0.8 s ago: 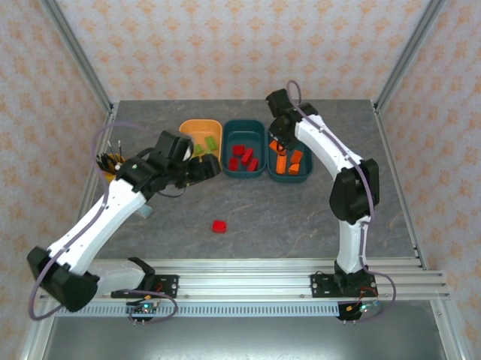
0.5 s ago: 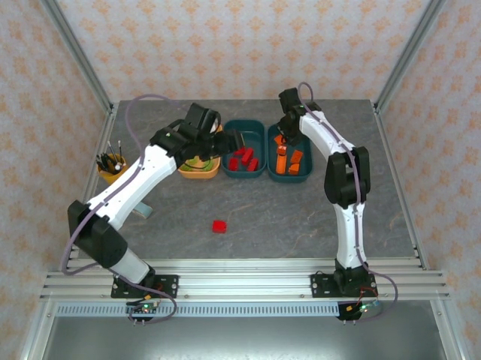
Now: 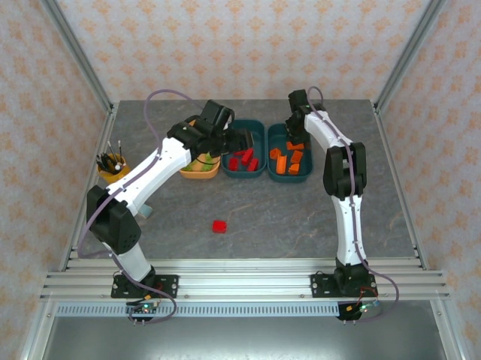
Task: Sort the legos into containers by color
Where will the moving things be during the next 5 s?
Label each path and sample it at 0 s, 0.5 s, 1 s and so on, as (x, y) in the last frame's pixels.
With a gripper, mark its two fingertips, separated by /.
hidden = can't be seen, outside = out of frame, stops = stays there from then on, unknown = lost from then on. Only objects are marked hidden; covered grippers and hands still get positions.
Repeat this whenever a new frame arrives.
red lego brick: (219, 227) (219, 227) (219, 227) (219, 227) (221, 218) (232, 176) (242, 147) (248, 141) stops
robot's left gripper: (227, 148)/(248, 142) (213, 163)/(234, 157) (206, 221)/(227, 222) (209, 227)/(229, 231) (214, 225)/(226, 227) (228, 177)/(240, 177) (240, 140)/(251, 139) (242, 142)/(255, 140) (234, 131)/(252, 127) (191, 182)/(219, 178) (131, 185)/(162, 181)
robot's right gripper: (290, 133)/(293, 140) (284, 120)/(292, 131) (257, 201)/(278, 204) (270, 220)/(289, 222) (272, 220)/(290, 223) (278, 179)/(296, 188) (280, 135)/(294, 150) (282, 126)/(295, 142) (284, 139)/(301, 153) (301, 167)/(327, 175) (323, 180)/(352, 187)

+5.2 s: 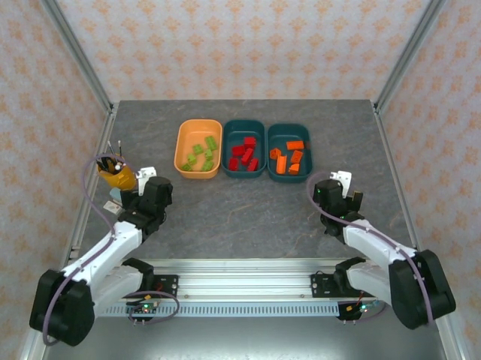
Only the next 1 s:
robot's left gripper: (129, 190)/(158, 186) (144, 168)/(170, 166) (141, 172)/(168, 168)
robot's right gripper: (326, 187)/(353, 192) (329, 166)/(354, 173) (330, 165)/(355, 173)

